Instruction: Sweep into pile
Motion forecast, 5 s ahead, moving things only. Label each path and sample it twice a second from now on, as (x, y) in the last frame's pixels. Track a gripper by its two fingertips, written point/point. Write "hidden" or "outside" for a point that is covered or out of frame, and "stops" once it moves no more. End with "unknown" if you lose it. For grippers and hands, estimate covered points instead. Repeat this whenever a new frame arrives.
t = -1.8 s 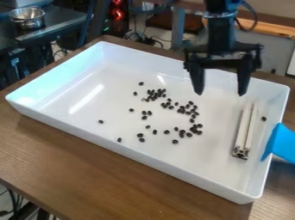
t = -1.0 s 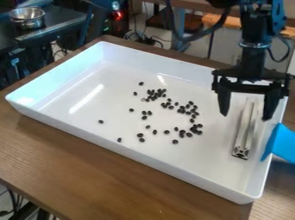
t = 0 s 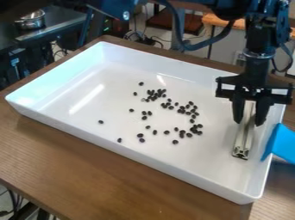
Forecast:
silver aluminum bar: (246, 129) (212, 128) (180, 127) (146, 124) (102, 112) (65, 110) (107, 94) (152, 103) (181, 115) (173, 115) (136, 108)
black beans: (167, 113) (163, 114) (156, 114) (141, 111) (112, 105) (92, 106) (88, 107) (88, 107) (88, 107) (87, 107) (82, 106)
white plastic tray: (156, 117) (155, 119) (154, 119) (154, 119) (154, 119) (149, 124) stops
black robot gripper: (238, 123)/(258, 126) (204, 121)/(223, 123) (173, 119)/(191, 121) (141, 116)/(158, 118) (94, 105)/(112, 108) (60, 101)/(77, 104) (103, 83)/(118, 86) (147, 93)/(163, 96) (176, 108)/(192, 111) (166, 108)/(183, 110) (127, 102)/(143, 101)

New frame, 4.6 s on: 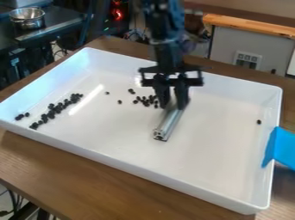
silver aluminum bar: (172, 115) (136, 108) (137, 104) (107, 97) (82, 94) (116, 83) (177, 87) (243, 96) (259, 109) (256, 118) (257, 120)
black beans: (87, 107) (82, 105) (84, 103) (73, 101) (55, 103) (50, 104) stops
black robot gripper: (164, 108)/(181, 109) (127, 101)/(143, 100) (128, 99)/(144, 97) (98, 93)/(113, 90) (75, 89)/(90, 86) (109, 77)/(125, 74) (169, 82)/(187, 81) (234, 93)/(255, 92) (251, 105)/(271, 106) (249, 113)/(268, 116) (249, 115)/(269, 118)

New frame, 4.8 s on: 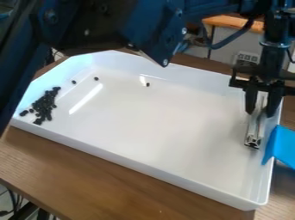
silver aluminum bar: (257, 119) (257, 122) (207, 114) (163, 81) (176, 91) (193, 111) (180, 110) (155, 103) (129, 96) (105, 90) (85, 86)
black beans: (49, 104) (49, 104) (49, 104) (48, 104) (48, 104) (48, 104) (46, 105) (45, 106) (44, 106) stops
black robot gripper: (249, 114)/(269, 117) (249, 116)/(269, 119) (199, 107)/(216, 109) (156, 75)/(174, 76) (169, 84)/(187, 86) (187, 103)/(204, 106) (174, 103)/(191, 105) (149, 97)/(165, 97) (124, 90)/(139, 89) (99, 85)/(114, 83) (78, 85)/(92, 79)

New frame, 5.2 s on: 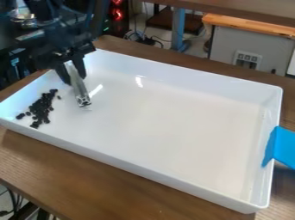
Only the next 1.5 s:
silver aluminum bar: (77, 84) (99, 81) (120, 93) (141, 124)
black robot gripper: (70, 85)/(84, 78) (92, 77)/(108, 74) (114, 85)/(131, 84) (135, 115)/(153, 117)

